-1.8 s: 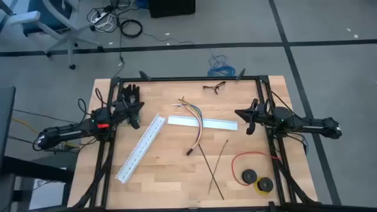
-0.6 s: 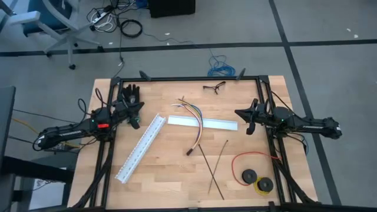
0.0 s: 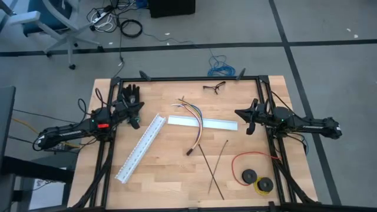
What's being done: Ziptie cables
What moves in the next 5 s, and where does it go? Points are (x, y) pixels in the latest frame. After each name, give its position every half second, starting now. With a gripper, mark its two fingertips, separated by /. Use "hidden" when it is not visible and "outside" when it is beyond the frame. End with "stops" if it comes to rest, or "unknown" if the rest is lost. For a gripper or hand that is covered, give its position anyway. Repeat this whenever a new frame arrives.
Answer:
robot's left gripper: (144, 103)/(144, 104) (144, 103)/(144, 104) (144, 103)/(144, 104) (144, 103)/(144, 104) (144, 103)/(144, 104) (144, 103)/(144, 103) (142, 100)/(142, 100) (145, 101)/(146, 102) (150, 102)/(151, 104) (160, 115)/(160, 117) (164, 125)/(165, 127)
robot's right gripper: (235, 111)/(235, 111) (235, 111)/(235, 111) (235, 111)/(235, 111) (235, 111)/(235, 111) (235, 111)/(235, 111) (235, 111)/(235, 111) (234, 111)/(234, 111) (224, 112)/(224, 112) (219, 120)/(219, 120) (223, 139)/(223, 139) (227, 151)/(227, 151)

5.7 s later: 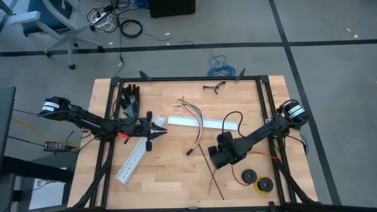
black zip tie: (217, 165) (220, 164) (227, 162) (216, 151) (209, 132) (205, 126) (202, 123) (200, 121) stops
robot's left gripper: (167, 130)/(167, 133) (169, 131)/(169, 134) (169, 130)/(169, 132) (178, 131)/(177, 133) (186, 126)/(185, 129) (186, 115)/(186, 117) (191, 110)/(191, 112) (184, 113)/(184, 115) (187, 110)/(187, 112) (188, 108)/(188, 110) (189, 108)/(189, 109)
robot's right gripper: (222, 148)/(225, 147) (223, 149)/(225, 148) (218, 141)/(218, 141) (204, 130)/(204, 130) (198, 118)/(198, 118) (192, 112)/(192, 112) (190, 113)/(190, 113) stops

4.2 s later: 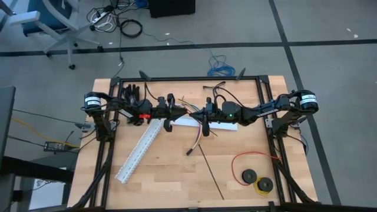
black zip tie: (200, 122) (199, 123) (198, 124) (195, 124) (193, 123) (192, 121) (195, 115) (196, 116) (196, 117) (196, 118) (196, 120)
robot's left gripper: (187, 110)/(187, 112) (189, 107)/(189, 110) (189, 108)/(189, 108) (188, 104)/(188, 104) (186, 101)/(186, 101) (189, 97)/(189, 97) (191, 93)/(191, 93) (193, 96)/(193, 96) (193, 97)/(193, 97) (193, 96)/(193, 96) (195, 102)/(195, 102)
robot's right gripper: (189, 115)/(189, 115) (189, 115)/(189, 115) (190, 114)/(190, 114) (190, 114)/(190, 111) (194, 118)/(194, 113) (197, 121)/(196, 118) (200, 126)/(198, 124) (200, 132)/(198, 131) (198, 131)/(196, 130) (197, 136)/(197, 136) (195, 131)/(195, 131)

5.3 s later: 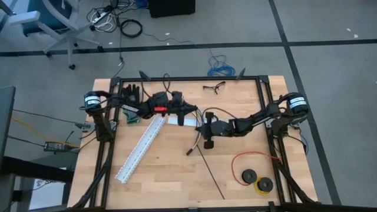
black zip tie: (197, 123) (194, 130) (193, 131) (193, 131) (193, 131) (193, 132) (193, 133) stops
robot's left gripper: (197, 108)/(197, 108) (197, 119)/(197, 119) (196, 122)/(196, 122) (196, 122)/(196, 122) (196, 122)/(196, 122) (196, 123)/(196, 123) (198, 125)/(198, 125) (198, 126)/(198, 126) stops
robot's right gripper: (195, 129)/(195, 129) (195, 135)/(195, 135) (196, 136)/(196, 136) (196, 134)/(196, 134) (196, 136)/(196, 136) stops

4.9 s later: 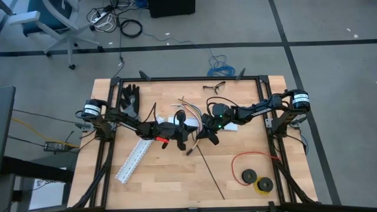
black zip tie: (192, 135) (192, 135) (192, 135) (192, 135) (192, 135) (192, 136) (192, 140) (193, 144) (194, 147) (192, 142) (190, 139)
robot's left gripper: (197, 128)/(197, 128) (197, 128)/(197, 128) (197, 127)/(197, 127) (197, 127)/(197, 127) (197, 128)/(197, 128) (195, 127)/(195, 127) (194, 131)/(194, 131) (193, 142)/(193, 142) (191, 143)/(191, 144) (191, 142)/(191, 142) (193, 123)/(193, 123)

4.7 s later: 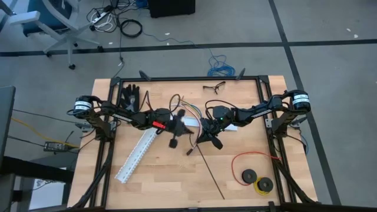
black zip tie: (191, 141) (189, 139) (187, 136) stops
robot's left gripper: (194, 132)/(194, 132) (193, 123)/(193, 123) (193, 124)/(193, 124) (192, 127)/(192, 127) (194, 127)/(194, 127) (192, 129)/(192, 129) (192, 125)/(192, 125) (193, 126)/(193, 126) (193, 129)/(193, 129) (191, 129)/(191, 129) (188, 129)/(188, 129)
robot's right gripper: (196, 142)/(196, 142) (195, 135)/(195, 135) (192, 138)/(192, 138) (190, 140)/(190, 140) (191, 139)/(191, 139) (190, 137)/(190, 137) (191, 139)/(191, 139) (190, 138)/(190, 138) (190, 136)/(190, 136) (189, 132)/(189, 132) (189, 130)/(189, 130)

